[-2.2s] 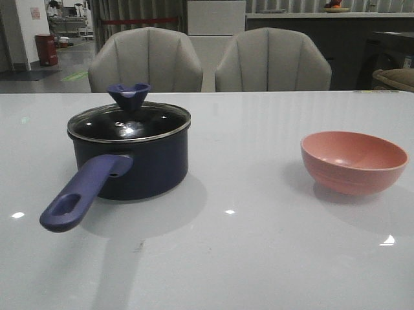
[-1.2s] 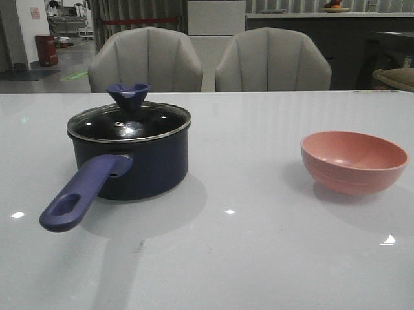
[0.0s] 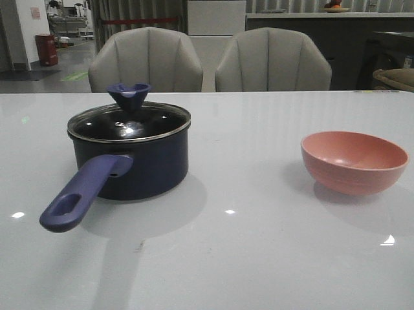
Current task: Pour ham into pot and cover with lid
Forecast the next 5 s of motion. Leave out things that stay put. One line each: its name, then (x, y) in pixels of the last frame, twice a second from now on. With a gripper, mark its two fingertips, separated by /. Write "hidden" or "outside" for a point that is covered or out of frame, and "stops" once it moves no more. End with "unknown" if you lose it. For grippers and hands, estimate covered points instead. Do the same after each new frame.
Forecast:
glass lid with blue knob: (129, 118) (129, 118) (129, 118) (129, 118) (129, 118) (129, 118) (129, 118) (129, 115) (125, 109) (79, 94) (10, 105)
left gripper: outside outside outside (0, 10)/(5, 17) (69, 55)/(133, 61) (87, 75)/(145, 80) (103, 96)/(157, 98) (106, 93)/(156, 95) (103, 87)/(153, 88) (59, 74)/(107, 74) (0, 58)/(44, 57)

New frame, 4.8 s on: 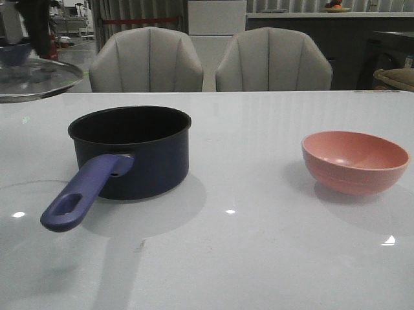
glass lid with blue knob: (17, 76) (0, 149) (0, 179) stops
left gripper: (0, 58)/(44, 57) outside (0, 155)/(0, 157) (0, 128)/(3, 131) outside outside outside outside outside outside outside

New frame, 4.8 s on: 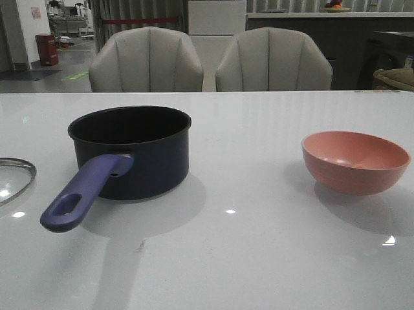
pink bowl: (354, 162) (356, 162) (353, 143) (310, 96) (210, 46) (147, 47) (137, 39) (120, 45) (124, 36) (127, 31) (183, 44)
orange ham slices: hidden hidden hidden (310, 107) (211, 60) (149, 68) (141, 72) (134, 98) hidden hidden hidden
right gripper: outside (376, 147)/(413, 155) (381, 138)/(404, 144) (341, 97)/(357, 103) (241, 48)/(256, 53) (172, 47)/(185, 48) (142, 31)/(154, 32) (133, 63)/(146, 68) (131, 56)/(144, 63) (130, 29)/(142, 35) (199, 34)/(211, 37)

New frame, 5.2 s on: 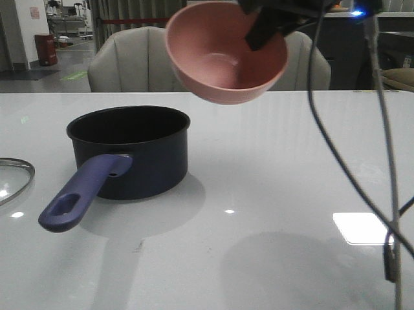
pink bowl: (226, 52) (310, 114) (329, 137) (330, 150) (331, 160) stops
right gripper: (251, 48)/(264, 50) (337, 111)/(351, 116) (357, 95)/(378, 98) (359, 57)/(390, 58) (362, 27)/(400, 26) outside outside outside outside outside outside

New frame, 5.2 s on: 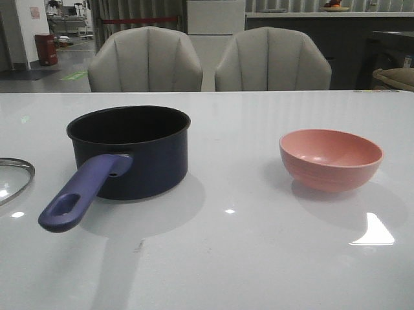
glass lid with blue knob: (0, 180) (0, 180) (0, 178) (0, 176) (0, 150) (2, 90) (109, 98) (118, 105) (123, 110) (125, 116) (126, 118)
left gripper: outside (0, 147)/(0, 150) (0, 158)/(0, 160) (0, 156)/(0, 158) (0, 130)/(4, 132) (2, 71)/(15, 71) (84, 76)/(132, 80) (93, 85)/(140, 90) (99, 90)/(146, 95) (101, 85)/(149, 89) (101, 70)/(150, 74)

